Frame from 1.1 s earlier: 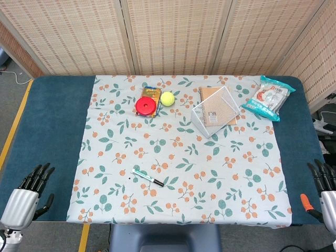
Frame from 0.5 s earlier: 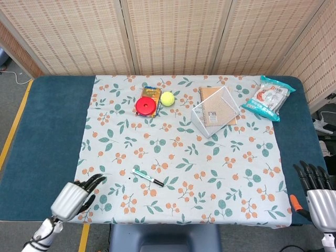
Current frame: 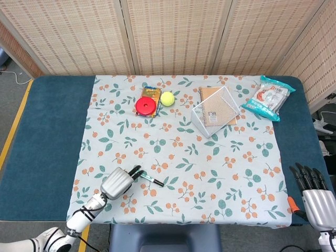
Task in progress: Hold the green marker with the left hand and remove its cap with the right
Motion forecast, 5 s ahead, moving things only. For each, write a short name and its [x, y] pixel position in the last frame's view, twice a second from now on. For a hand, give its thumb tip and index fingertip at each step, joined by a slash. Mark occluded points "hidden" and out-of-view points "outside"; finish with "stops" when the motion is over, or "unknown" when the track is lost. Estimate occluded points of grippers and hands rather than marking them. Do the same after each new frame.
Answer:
green and white marker: [145, 176] [145, 177] [144, 180] [143, 179] [147, 176] [158, 179] [171, 181] [174, 184] [173, 184] [173, 185] [175, 187]
black marker cap: [159, 183] [158, 183] [157, 183] [157, 180] [161, 176] [173, 178] [185, 181] [188, 184] [188, 185] stops
left robot hand: [136, 180]/[144, 171] [140, 180]/[148, 173] [139, 181]/[145, 175] [138, 181]/[143, 175] [140, 180]/[146, 171] [150, 183]/[156, 174] [162, 185]/[169, 176] [166, 187]/[173, 178] [165, 187]/[172, 178] [165, 188]/[172, 179] [166, 190]/[173, 181]
right robot hand: [289, 197]/[290, 167] [289, 197]/[290, 167] [289, 197]/[290, 167] [288, 197]/[289, 167] [265, 192]/[263, 166] [223, 184]/[215, 166] [200, 189]/[191, 173] [195, 190]/[187, 178] [192, 191]/[187, 181] stops

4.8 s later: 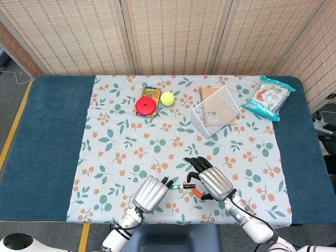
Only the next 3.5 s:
green and white marker: [175, 187] [175, 187] [175, 186] [174, 186] [171, 184] [161, 179] [157, 178] [160, 177]
black marker cap: [190, 186] [190, 187] [189, 185] [190, 183] [194, 180] [203, 176] [205, 174] [205, 168]
left robot hand: [166, 190]/[173, 181] [166, 190]/[173, 181] [166, 190]/[172, 181] [165, 189]/[172, 181] [162, 187]/[168, 178] [152, 183]/[158, 173] [149, 182]/[155, 171] [149, 183]/[160, 166]
right robot hand: [193, 189]/[188, 182] [191, 190]/[187, 184] [191, 188]/[188, 182] [192, 185]/[190, 180] [197, 181]/[195, 177] [206, 178]/[204, 173] [208, 178]/[206, 169] [212, 178]/[205, 156]

